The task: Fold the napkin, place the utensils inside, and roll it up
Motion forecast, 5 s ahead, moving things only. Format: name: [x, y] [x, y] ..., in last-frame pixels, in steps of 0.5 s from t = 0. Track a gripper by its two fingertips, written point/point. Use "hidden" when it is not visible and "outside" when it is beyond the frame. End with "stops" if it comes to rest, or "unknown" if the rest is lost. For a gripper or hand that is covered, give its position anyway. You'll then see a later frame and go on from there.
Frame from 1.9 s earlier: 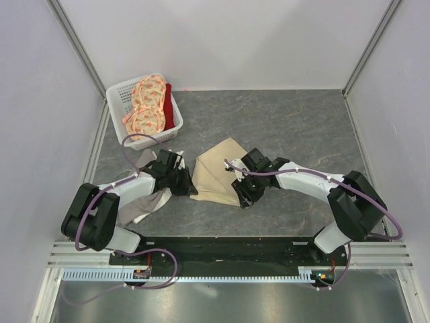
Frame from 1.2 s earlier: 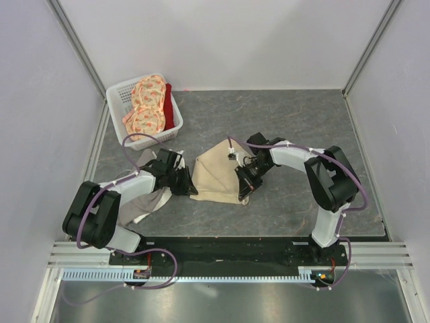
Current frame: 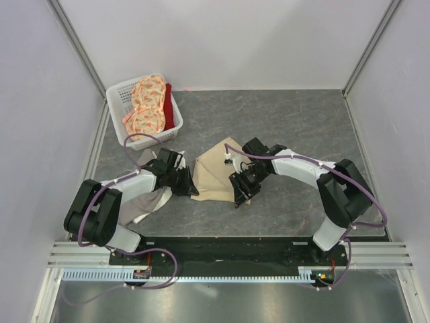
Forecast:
beige napkin: [222, 174] [222, 174] [224, 175] [226, 176] [226, 176] [225, 178] [224, 184] [221, 190] [225, 188] stops
robot's left gripper: [195, 194]/[198, 194] [195, 194]/[198, 194] [196, 195]/[198, 194] [198, 197]/[200, 196] [198, 197]/[200, 196] [197, 196]/[200, 196] [183, 198]/[197, 196] [182, 201]/[196, 197] [187, 197]/[200, 194] [192, 204]/[201, 201] [198, 206]/[198, 206]
robot's right gripper: [235, 206]/[240, 203] [240, 203]/[245, 201] [238, 198]/[243, 194] [214, 206]/[218, 194] [215, 204]/[218, 193] [211, 202]/[212, 196] [210, 210]/[211, 207] [210, 214]/[211, 211] [213, 210]/[215, 208] stops

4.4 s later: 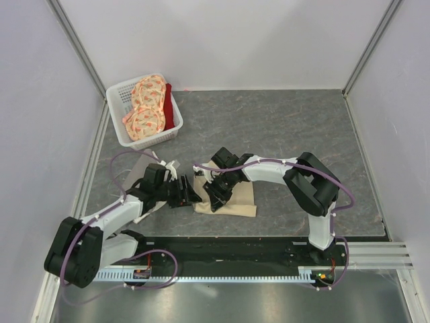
robot's left gripper: [191, 203]/[201, 200] [197, 206]/[197, 206] [199, 204]/[199, 204] [198, 203]/[198, 203] [198, 201]/[199, 201] [187, 195]/[198, 194] [189, 197]/[199, 195] [196, 194]/[203, 194] [202, 196]/[202, 196] stops
robot's right gripper: [214, 210]/[215, 208] [213, 210]/[215, 207] [221, 205]/[225, 192] [222, 213]/[225, 199] [221, 209]/[222, 206] [220, 210]/[220, 209] [220, 213]/[220, 213] [221, 212]/[222, 212] [222, 212]/[222, 212] [220, 195]/[225, 187] [220, 207]/[225, 193]

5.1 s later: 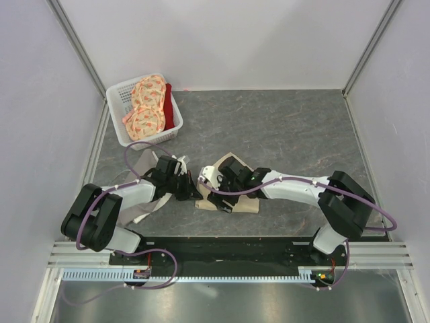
beige napkin: [229, 188] [229, 188] [227, 190] [227, 193] [229, 197] [230, 198] [231, 196] [229, 193] stops
robot's left gripper: [202, 198]/[202, 198] [202, 198]/[202, 198] [198, 196]/[202, 195] [187, 193]/[200, 190] [190, 197]/[202, 195] [199, 197]/[204, 196] [203, 197]/[203, 197] [202, 197]/[202, 197] [202, 197]/[202, 197] [201, 196]/[204, 195] [190, 189]/[199, 188]
robot's right gripper: [219, 208]/[223, 194] [220, 212]/[224, 200] [217, 209]/[218, 206] [215, 208]/[216, 206] [220, 212]/[221, 212] [221, 212]/[221, 212] [220, 203]/[225, 199] [223, 214]/[229, 196] [222, 212]/[227, 196] [223, 210]/[224, 206] [222, 209]/[222, 207]

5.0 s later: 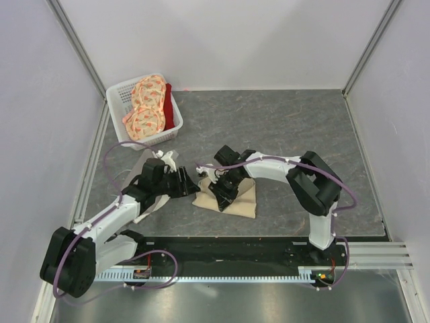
robot's left gripper: [191, 190]/[200, 189] [195, 194]/[202, 193] [199, 198]/[203, 197] [201, 199]/[201, 199] [201, 199]/[201, 199] [200, 199]/[200, 199] [200, 198]/[200, 198] [193, 192]/[201, 190] [190, 195]/[198, 193] [197, 196]/[203, 195] [200, 198]/[201, 197]
robot's right gripper: [221, 210]/[222, 208] [221, 214]/[222, 214] [221, 214]/[222, 214] [222, 214]/[224, 213] [225, 197]/[231, 188] [219, 211]/[224, 193] [222, 211]/[224, 202] [221, 206]/[222, 203] [221, 209]/[223, 208] stops

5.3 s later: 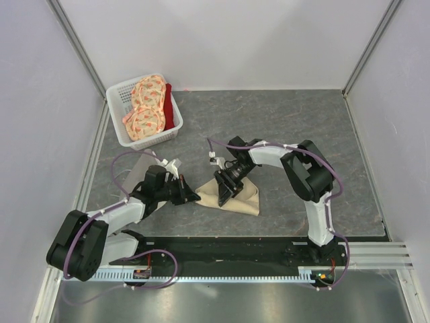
beige napkin: [231, 196] [230, 196] [229, 196] [228, 197] [227, 200] stops
robot's left gripper: [200, 198]/[200, 198] [198, 197]/[198, 197] [197, 196]/[197, 196] [197, 195]/[197, 195] [189, 193]/[198, 190] [190, 196]/[198, 192] [194, 196]/[200, 194] [199, 195]/[199, 195] stops
robot's right gripper: [220, 204]/[225, 202] [220, 197]/[227, 185] [217, 208]/[222, 193] [220, 207]/[222, 201] [218, 206]/[219, 203] [219, 211]/[221, 210] [220, 212]/[221, 211] [219, 211]/[221, 211] [220, 195]/[227, 187] [219, 210]/[225, 195] [220, 209]/[223, 201]

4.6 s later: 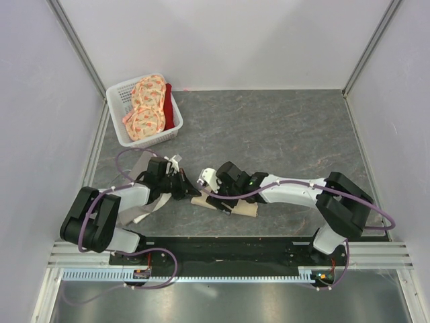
robot's left gripper: [200, 194]/[200, 194] [201, 194]/[201, 194] [191, 190]/[199, 186] [191, 192]/[198, 190] [198, 195]/[198, 195] [199, 195]/[199, 195] [199, 194]/[199, 194] [200, 194]/[200, 194] [191, 191]/[199, 188] [186, 194]/[195, 191] [190, 196]/[197, 194]
robot's right gripper: [219, 209]/[225, 194] [220, 208]/[222, 202] [217, 206]/[218, 203] [218, 210]/[220, 208] [218, 210]/[220, 209] [219, 198]/[226, 192] [218, 209]/[224, 194] [220, 209]/[225, 197] [219, 209]/[221, 204] [217, 209]/[219, 206] [218, 209]/[220, 208]

